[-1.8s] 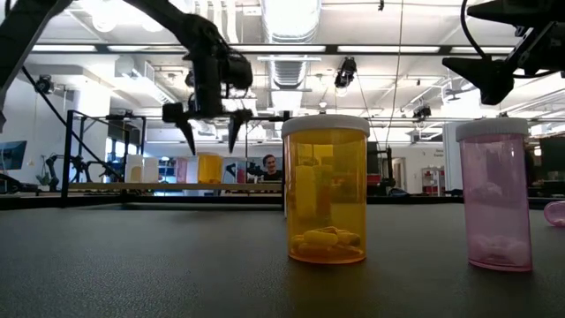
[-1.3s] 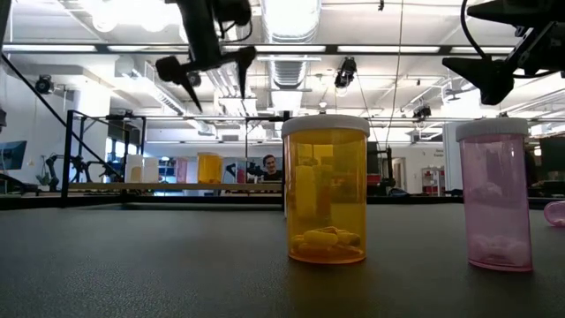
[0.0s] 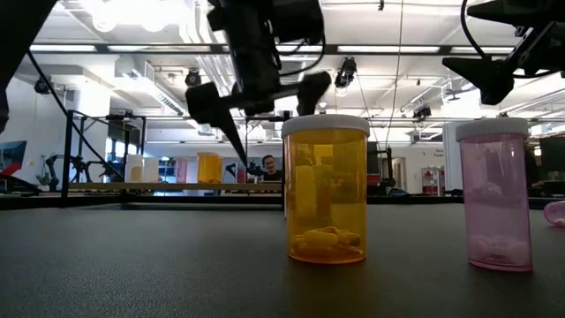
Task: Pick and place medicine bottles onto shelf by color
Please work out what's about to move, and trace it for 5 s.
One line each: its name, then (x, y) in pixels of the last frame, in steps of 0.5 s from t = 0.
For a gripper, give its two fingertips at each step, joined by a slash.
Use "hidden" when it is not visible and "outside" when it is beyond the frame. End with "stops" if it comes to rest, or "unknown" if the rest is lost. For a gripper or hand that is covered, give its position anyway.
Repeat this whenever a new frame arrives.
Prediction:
white medicine bottle: (297, 192) (292, 192) (288, 192) (261, 181) (200, 155) (139, 129) (113, 144) (122, 155) (122, 164) stops
left gripper: (247, 167)/(305, 159) (256, 176)/(303, 170) (266, 185)/(300, 180) (247, 180)/(274, 177) (187, 153)/(213, 152) (126, 126)/(152, 128) (99, 140)/(127, 136) (111, 153)/(137, 148) (114, 160)/(134, 154) (112, 163)/(132, 157) (109, 164)/(130, 158)

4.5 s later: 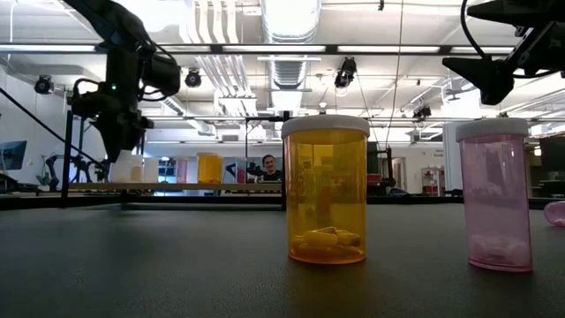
left gripper: (112, 163)/(132, 157) (109, 164)/(130, 158) (105, 164)/(128, 159) (107, 153)/(141, 150) (131, 137)/(174, 129) (176, 129)/(227, 117) (226, 135)/(286, 123) (274, 156)/(335, 147) (272, 175)/(334, 167) (272, 190)/(329, 184) (284, 192)/(318, 187)

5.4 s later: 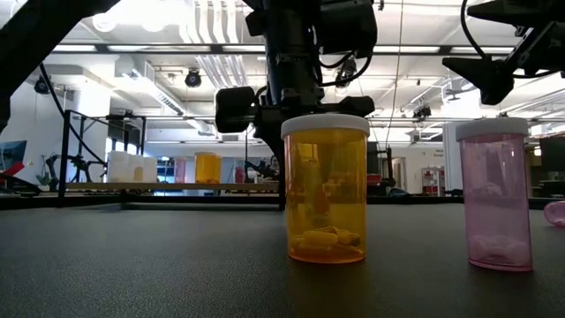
blue bottle with red pills: hidden (290, 178) (244, 136) (232, 136) (233, 148) (233, 161) (235, 168) stops
left gripper: (292, 192)/(313, 187) (278, 177)/(301, 173) (232, 133)/(253, 134) (223, 133)/(241, 134) (225, 146)/(240, 146) (227, 159)/(239, 158) (229, 167)/(240, 166) (229, 172)/(241, 170) (228, 171)/(241, 170) (227, 164)/(247, 161) (225, 139)/(257, 133)

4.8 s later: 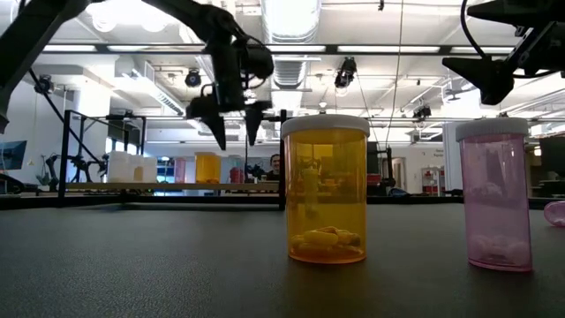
light blue pill bottle: hidden hidden hidden hidden hidden hidden hidden (260, 165) (223, 134) (227, 142) (231, 159)
left gripper: (223, 151)/(252, 147) (228, 121)/(264, 113) (254, 155)/(299, 147) (276, 186)/(323, 179) (283, 199)/(327, 193) (284, 200)/(318, 195) (283, 200)/(307, 196) (250, 169)/(270, 168) (215, 136)/(231, 138) (219, 145)/(233, 145) (224, 161)/(238, 159)

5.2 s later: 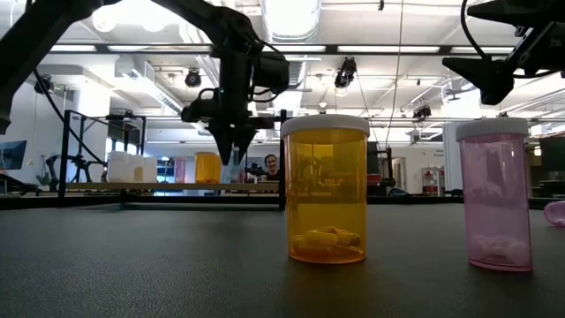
left gripper: (225, 166)/(238, 164) (223, 167)/(237, 166) (222, 168)/(237, 168) (216, 160)/(241, 160) (215, 125)/(245, 120) (220, 104)/(258, 95) (258, 109)/(301, 86) (304, 103)/(370, 51) (305, 125)/(378, 49) (317, 108)/(394, 31) (319, 142)/(400, 90)

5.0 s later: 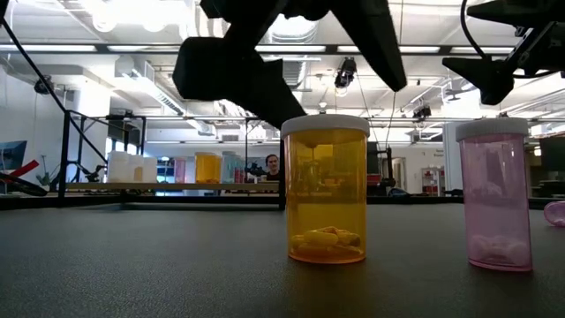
amber pill bottle with white cap: (326, 189) (326, 189) (323, 188) (311, 174) (287, 132) (228, 111) (200, 122) (195, 145) (199, 153) (198, 158) (197, 161)
left gripper: (319, 142)/(400, 90) (302, 171)/(405, 104) (289, 205)/(392, 158) (283, 188)/(359, 166) (264, 145)/(318, 134) (215, 116)/(248, 118) (190, 124)/(214, 129) (185, 145)/(209, 150) (188, 155)/(212, 157) (186, 161)/(210, 162) (185, 164)/(209, 164)

